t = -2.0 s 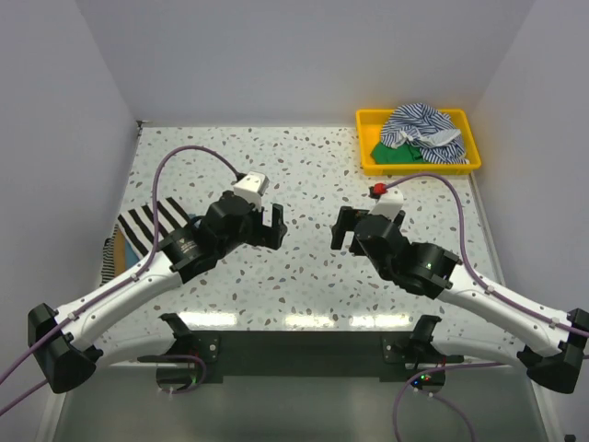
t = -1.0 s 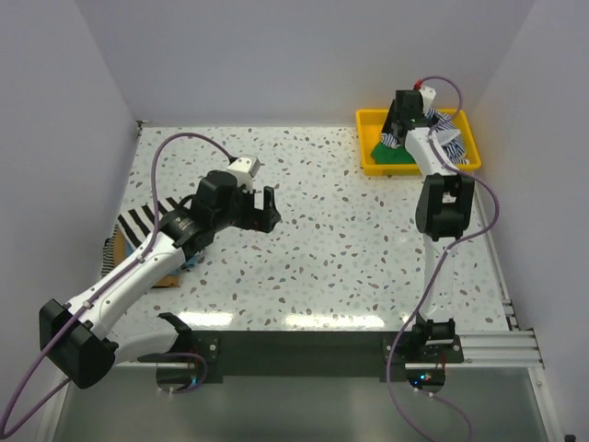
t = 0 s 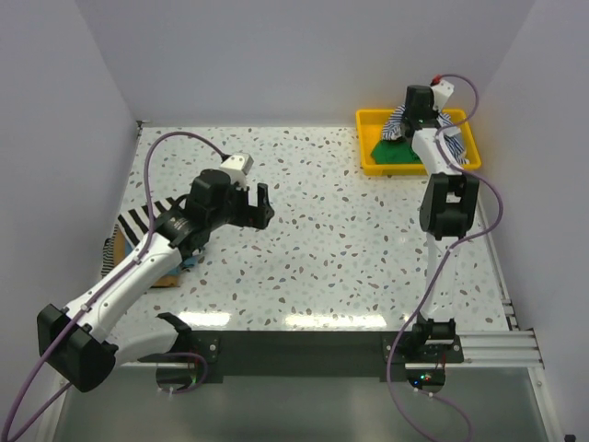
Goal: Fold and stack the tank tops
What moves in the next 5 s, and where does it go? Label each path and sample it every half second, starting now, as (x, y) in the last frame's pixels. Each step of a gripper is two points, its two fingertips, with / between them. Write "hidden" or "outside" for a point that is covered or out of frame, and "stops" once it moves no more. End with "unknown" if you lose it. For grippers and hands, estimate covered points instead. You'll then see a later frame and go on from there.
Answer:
blue and white striped tank top: (424, 132) (401, 128) (379, 162) (359, 222) (346, 260) (346, 258) (340, 243) (330, 220) stops
robot's left gripper: (243, 205)/(273, 212) (232, 197)/(263, 203) (231, 197)/(262, 201) (251, 234)/(276, 237) (293, 242)/(320, 252) (291, 208)/(315, 211) (278, 192)/(278, 192) (239, 170)/(259, 164) (314, 218)/(334, 231) (320, 241)/(334, 258) (327, 247)/(338, 260)
robot's right gripper: (423, 123)/(423, 123) (419, 67)/(419, 67) (408, 70)/(409, 70) (351, 158)/(379, 159) (379, 233)/(404, 241) (387, 236)/(401, 242) (390, 212)/(390, 212) (381, 177)/(398, 181) (386, 220)/(400, 226) (374, 262)/(382, 265) (378, 265)/(385, 268)

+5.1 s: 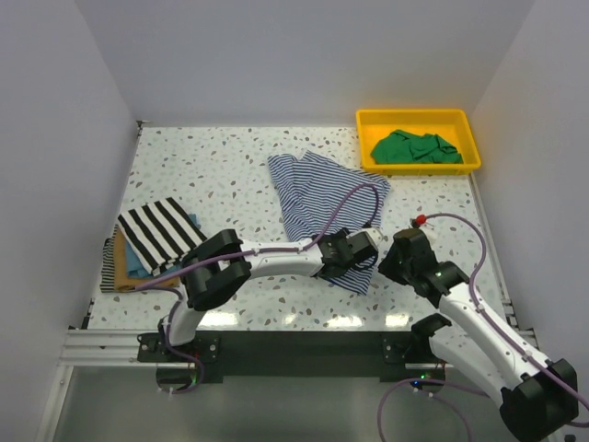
blue and white striped tank top: (331, 218) (331, 218) (327, 218) (322, 219) (320, 223) (321, 227) (321, 227) (323, 223) (327, 208) (329, 187) (304, 152)
robot's left gripper: (327, 249)/(336, 260) (318, 238)/(318, 238) (263, 209)/(263, 209) (248, 259)/(248, 259) (252, 266)/(252, 266) (250, 267)/(250, 267) (247, 268)/(247, 268) (247, 267)/(247, 267) (250, 217)/(250, 217) (195, 106)/(195, 106) (228, 67)/(228, 67)
robot's right gripper: (380, 266)/(386, 269) (368, 277)/(379, 282) (362, 287)/(363, 287) (390, 251)/(390, 251) (361, 277)/(374, 277) (378, 279)/(390, 282) (383, 294)/(396, 298) (385, 290)/(385, 290) (397, 221)/(397, 221) (488, 112)/(488, 112) (367, 64)/(367, 64)

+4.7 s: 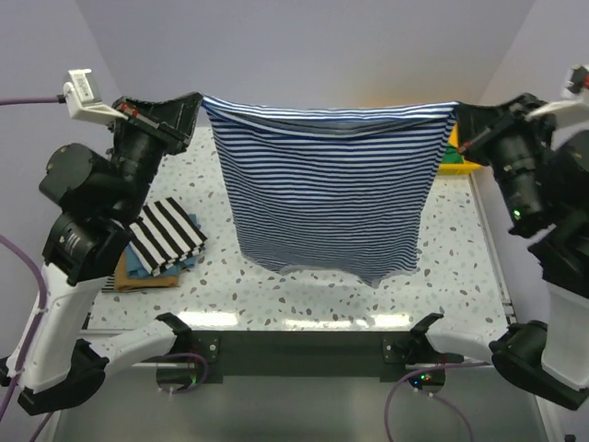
blue and white striped tank top: (329, 184) (281, 123) (281, 111) (310, 205) (315, 210) (315, 210) (315, 211) (317, 215) stops
robot's left gripper: (200, 91)/(200, 91) (234, 26)/(234, 26) (210, 100)/(210, 100) (257, 267)/(257, 267) (253, 268)/(259, 264) (266, 235)/(267, 235) (264, 256)/(264, 256) (255, 274)/(255, 274) (237, 216)/(245, 211) (249, 185)/(257, 182) (249, 186)/(251, 185)
robot's right gripper: (454, 101)/(454, 101) (329, 59)/(329, 59) (352, 120)/(352, 120) (377, 267)/(377, 267) (393, 253)/(403, 257) (369, 253)/(377, 255) (378, 260)/(385, 264) (390, 258)/(399, 263) (344, 249)/(357, 249) (272, 281)/(283, 276) (268, 297)/(278, 291)

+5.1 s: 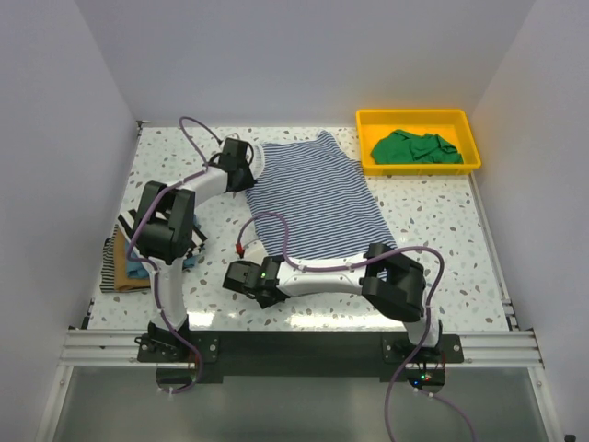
blue and white striped tank top: (318, 215) (318, 215) (318, 222) (318, 224) (318, 224) (318, 224) (318, 224) (315, 225) (296, 230) (293, 231) (300, 235)
robot's left gripper: (250, 185)/(250, 185) (247, 178)/(247, 178) (240, 171)/(240, 171) (235, 182)/(239, 180) (235, 194)/(244, 190) (242, 191)/(243, 190) (243, 190)/(243, 190) (241, 189)/(241, 189) (223, 183)/(223, 183) (234, 164)/(234, 164) (263, 176)/(263, 176)
robot's right gripper: (270, 296)/(280, 291) (285, 283)/(285, 283) (281, 293)/(288, 286) (270, 298)/(277, 292) (274, 301)/(283, 294) (273, 304)/(282, 297) (272, 309)/(278, 305) (275, 310)/(275, 310) (239, 306)/(239, 306) (264, 296)/(264, 296) (282, 307)/(282, 307)

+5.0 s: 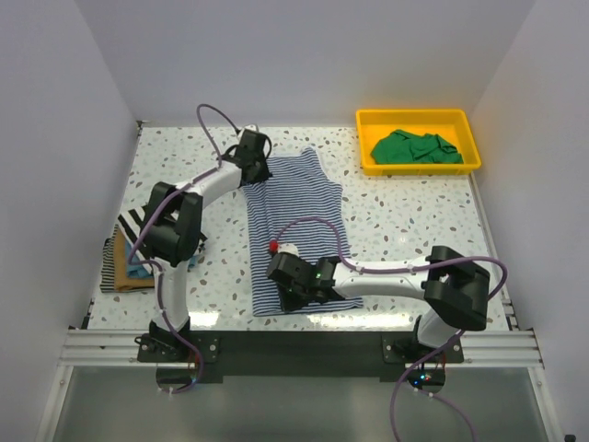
blue and white striped tank top: (301, 235) (303, 237) (302, 237) (297, 238) (286, 242) (285, 242) (285, 242) (285, 242) (285, 242) (287, 242) (291, 242)
robot's left gripper: (264, 176)/(264, 176) (271, 181)/(277, 180) (267, 169)/(272, 168) (260, 184)/(260, 184) (253, 168)/(265, 164) (268, 158)/(283, 155) (330, 254)/(340, 258) (332, 290)/(343, 296) (334, 314)/(344, 323) (339, 318)/(341, 320) (336, 318)/(336, 318)
robot's right gripper: (283, 308)/(283, 308) (289, 310)/(294, 309) (276, 295)/(282, 292) (262, 316)/(266, 314) (222, 313)/(235, 303) (315, 196)/(328, 197) (333, 193)/(344, 195) (335, 198)/(336, 198) (337, 197)/(337, 197) (338, 198)/(338, 198) (349, 198)/(349, 198)

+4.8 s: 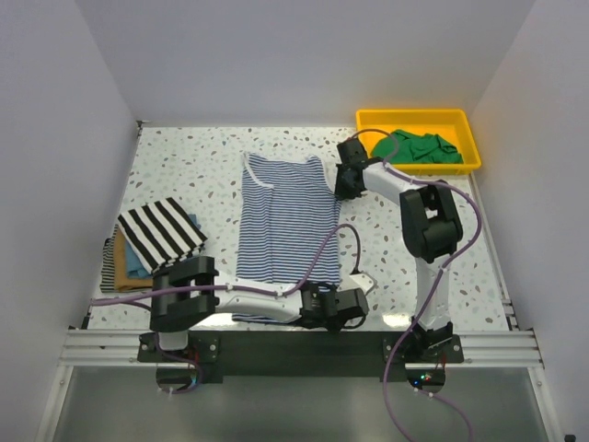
blue and white striped tank top: (288, 242) (294, 241) (287, 240) (283, 240) (283, 243) (283, 243) (283, 244) (289, 247) (295, 246) (294, 230) (285, 215)
robot's left gripper: (339, 320)/(339, 320) (327, 314)/(327, 314) (299, 313)/(299, 313) (293, 315)/(293, 315) (285, 317)/(295, 321) (272, 232)/(278, 231) (289, 208)/(292, 208) (287, 207)/(290, 207) (297, 184)/(299, 184) (289, 154)/(299, 151) (256, 118)/(271, 112)
robot's right gripper: (341, 198)/(341, 198) (350, 190)/(350, 190) (325, 177)/(325, 177) (288, 186)/(288, 186) (282, 191)/(298, 190) (300, 187)/(319, 188) (300, 283)/(308, 281) (306, 295)/(318, 293) (315, 290)/(338, 286) (292, 271)/(316, 265) (270, 256)/(293, 252)

